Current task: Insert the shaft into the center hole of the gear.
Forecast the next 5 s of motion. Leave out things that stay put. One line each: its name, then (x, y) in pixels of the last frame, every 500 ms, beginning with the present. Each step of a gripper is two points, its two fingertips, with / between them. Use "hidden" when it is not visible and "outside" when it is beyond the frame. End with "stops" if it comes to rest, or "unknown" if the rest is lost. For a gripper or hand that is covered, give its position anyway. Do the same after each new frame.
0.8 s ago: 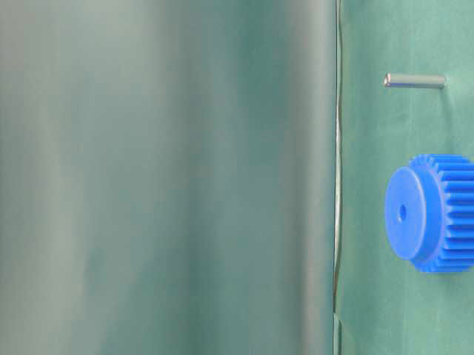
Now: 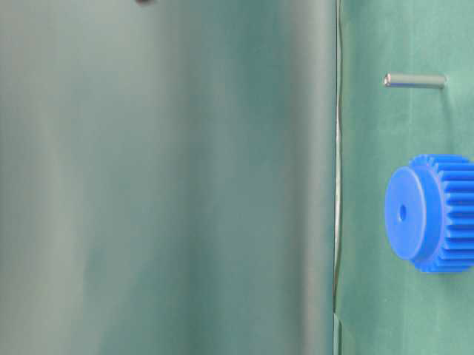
metal shaft: (415, 81) (415, 81) (415, 81) (414, 81) (402, 83) (358, 96) (327, 116) (312, 158) (332, 214) (378, 214) (363, 217)
black robot gripper: outside outside (388, 85)/(359, 87) (404, 84)/(378, 86) (381, 87)/(373, 89) (334, 99)/(328, 100) (301, 119)/(296, 121) (286, 162)/(281, 162) (306, 220)/(302, 217) (354, 223)/(350, 220) (339, 224)/(334, 221)

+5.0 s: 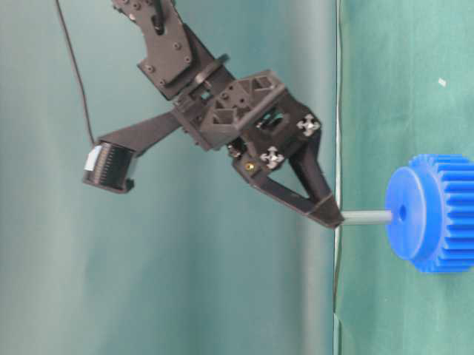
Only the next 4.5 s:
metal shaft: (363, 217) (372, 213) (379, 213) (386, 212) (409, 211) (421, 210) stops
black robot gripper: (338, 224)/(334, 221) (347, 220)/(343, 217) (355, 219)/(350, 216) (363, 218)/(358, 215) (389, 216)/(383, 213) (402, 215)/(393, 212) (319, 228)/(310, 221) (247, 157)/(237, 157) (219, 75)/(207, 85) (224, 54)/(211, 68)

